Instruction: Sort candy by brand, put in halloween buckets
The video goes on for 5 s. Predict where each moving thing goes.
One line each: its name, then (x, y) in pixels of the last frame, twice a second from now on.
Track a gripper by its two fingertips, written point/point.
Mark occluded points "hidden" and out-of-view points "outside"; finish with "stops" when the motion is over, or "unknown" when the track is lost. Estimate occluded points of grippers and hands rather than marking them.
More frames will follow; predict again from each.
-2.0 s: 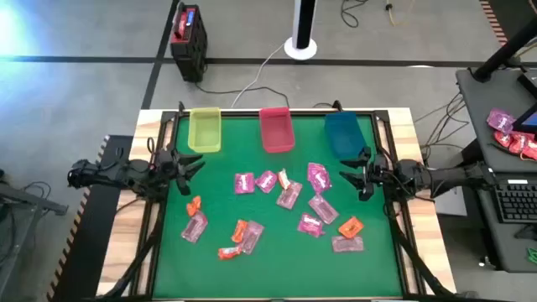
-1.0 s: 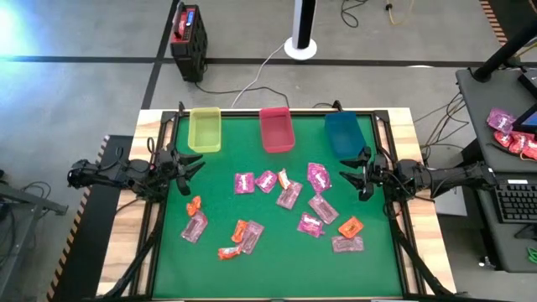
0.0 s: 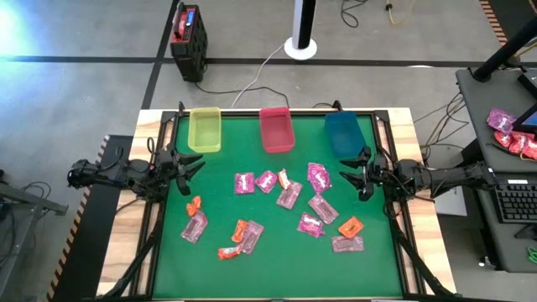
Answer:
pink candy packet: (320, 180) (320, 180) (320, 180) (320, 180) (320, 180) (320, 180) (320, 180) (320, 180) (320, 179) (310, 162) (298, 150)
robot's left gripper: (203, 157)/(205, 162) (203, 157)/(205, 162) (203, 157)/(205, 162) (203, 157)/(205, 162) (213, 164)/(213, 170) (229, 168)/(230, 175) (236, 161)/(238, 167) (234, 159)/(237, 166) (236, 161)/(239, 167) (238, 162)/(241, 168) (244, 166)/(246, 173)
robot's right gripper: (338, 173)/(338, 163) (338, 173)/(338, 163) (338, 173)/(338, 163) (338, 173)/(338, 163) (332, 171)/(333, 161) (334, 173)/(339, 165) (323, 177)/(330, 171) (322, 184)/(330, 178) (323, 185)/(325, 183) (320, 177)/(320, 177) (287, 129)/(287, 129)

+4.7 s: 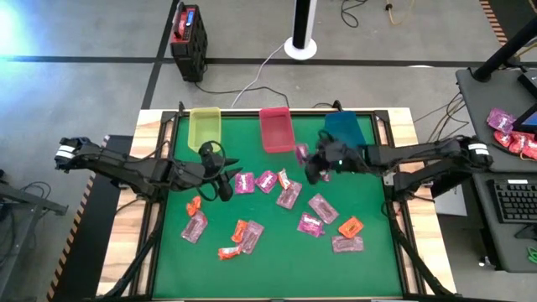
pink candy packet: (305, 154) (293, 147) (281, 140) (276, 138) stops
pink candy packet: (244, 183) (244, 183) (244, 183) (244, 183) (245, 183) (245, 183) (254, 195) (264, 208) (268, 213) (266, 213) (263, 214)
robot's left gripper: (240, 161)/(243, 167) (244, 167)/(246, 173) (246, 169)/(248, 176) (247, 185)/(248, 192) (246, 187)/(247, 194) (242, 187)/(243, 193) (243, 189)/(243, 189) (253, 193)/(253, 193) (254, 198)/(254, 198) (250, 198)/(250, 198) (247, 202)/(247, 202)
robot's right gripper: (302, 155)/(302, 155) (283, 125)/(284, 125) (273, 129)/(276, 126) (285, 151)/(288, 144) (296, 167)/(299, 160) (294, 169)/(298, 161) (294, 170)/(297, 162) (282, 188)/(283, 178) (272, 206)/(272, 196) (266, 214)/(266, 204) (263, 214)/(263, 207)

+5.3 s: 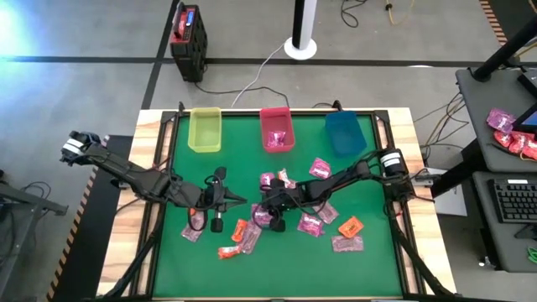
pink candy packet: (263, 215) (270, 216) (270, 216) (270, 216) (270, 216) (268, 215) (268, 205) (268, 195) (275, 155) (279, 128) (277, 126)
robot's left gripper: (247, 202)/(247, 202) (244, 206)/(244, 206) (258, 214)/(258, 214) (261, 219)/(261, 219) (260, 218)/(260, 218) (261, 220)/(261, 220) (261, 220)/(261, 220) (254, 212)/(254, 212) (248, 193)/(248, 193) stops
robot's right gripper: (263, 212)/(264, 211) (272, 208)/(272, 207) (288, 221)/(288, 221) (283, 220)/(283, 220) (277, 221)/(282, 216) (271, 220)/(277, 214) (274, 217)/(274, 216) (274, 209)/(274, 209) (280, 145)/(280, 145) (284, 127)/(285, 127) (284, 127)/(285, 126)

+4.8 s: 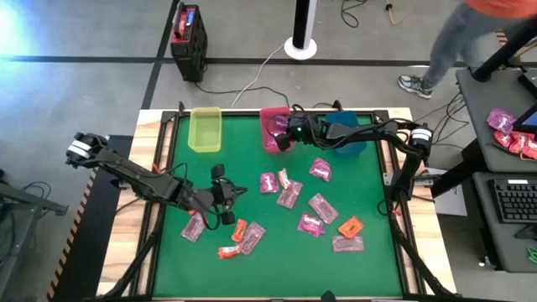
robot's right gripper: (285, 126)/(285, 126) (282, 128)/(287, 125) (289, 167)/(293, 164) (285, 176)/(290, 172) (285, 180)/(288, 176) (285, 178)/(285, 178) (284, 175)/(284, 175) (282, 177)/(283, 175) (277, 179)/(284, 171) stops

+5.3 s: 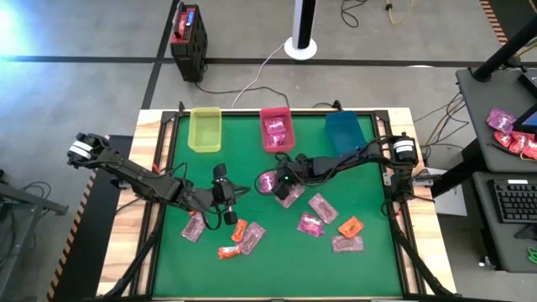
orange and white candy: hidden hidden (282, 168) hidden hidden hidden hidden hidden (332, 132) stops
robot's left gripper: (251, 189)/(251, 189) (251, 189)/(251, 189) (251, 189)/(251, 189) (251, 189)/(251, 189) (251, 189)/(251, 189) (251, 189)/(251, 189) (228, 219)/(228, 219) (208, 228)/(208, 228) (198, 229)/(202, 233) (193, 223)/(200, 232) (196, 226)/(202, 234)
robot's right gripper: (278, 179)/(282, 174) (277, 176)/(280, 172) (280, 169)/(283, 165) (302, 148)/(306, 144) (339, 121)/(343, 119) (335, 126)/(344, 123) (312, 159)/(320, 153) (295, 180)/(301, 172) (292, 179)/(299, 172) stops

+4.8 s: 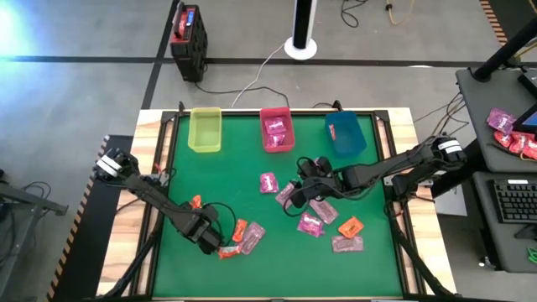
robot's left gripper: (195, 225)/(202, 234) (201, 229)/(202, 233) (207, 228)/(207, 228) (216, 164)/(216, 164) (205, 124)/(205, 124) (201, 124)/(203, 125) (205, 122)/(211, 127) (236, 166)/(237, 175) (241, 175)/(241, 184) stops
robot's right gripper: (291, 181)/(297, 173) (289, 182)/(296, 174) (290, 182)/(296, 174) (290, 181)/(296, 173) (290, 177)/(296, 169) (292, 166)/(299, 159) (291, 169)/(297, 161) (290, 197)/(295, 191) (325, 207)/(331, 200) (313, 205)/(319, 198) (314, 202)/(317, 199)

